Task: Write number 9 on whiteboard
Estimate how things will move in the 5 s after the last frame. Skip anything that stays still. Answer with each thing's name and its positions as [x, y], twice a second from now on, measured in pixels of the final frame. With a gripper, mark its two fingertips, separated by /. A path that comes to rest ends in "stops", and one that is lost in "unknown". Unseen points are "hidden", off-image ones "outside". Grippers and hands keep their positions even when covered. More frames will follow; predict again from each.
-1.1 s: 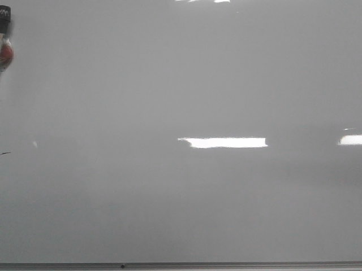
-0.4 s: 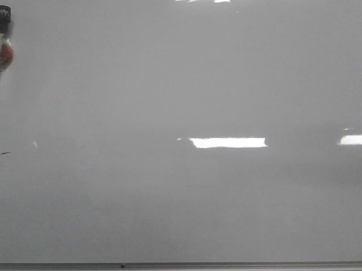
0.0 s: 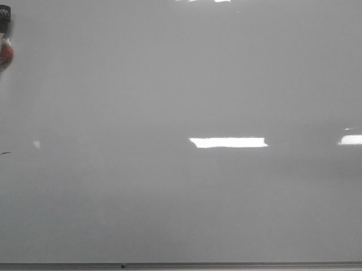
whiteboard marker with taped red magnet: [3, 41] [3, 41] [3, 41] [3, 41] [3, 40] [2, 40] [1, 40] hidden hidden [94, 40] [160, 59]
left gripper: outside outside outside outside outside outside [19, 63]/[10, 84] [12, 39]/[6, 52] [3, 24]/[1, 19] [61, 88]/[63, 71] [111, 118]/[120, 100]
right gripper: outside outside outside outside outside outside outside outside outside [335, 58]/[312, 35] [274, 65]/[252, 45]

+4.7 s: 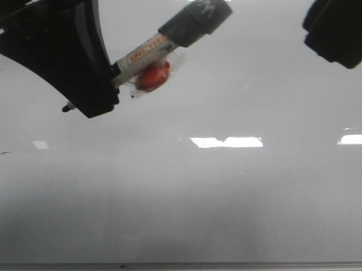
whiteboard marker with taped red magnet: [152, 54] [166, 62] [193, 56] [218, 49] [241, 38] [264, 28] [267, 21] [263, 27] [251, 61] [281, 38] [278, 34]
left gripper: [104, 111]/[111, 94] [116, 123]/[127, 105] [92, 88]/[104, 68] [72, 61]/[86, 38] outside outside outside outside outside [26, 15]/[11, 6] [98, 30]/[82, 24]
right gripper: [335, 58]/[312, 35] [227, 70]/[207, 52] [254, 57]/[232, 41] [276, 46]/[254, 32] [284, 40]/[268, 27] [291, 35]/[282, 22] [289, 33]/[282, 21] [287, 43]/[279, 30] [283, 81]/[275, 63] [343, 59]/[329, 38] [342, 46]/[330, 40]

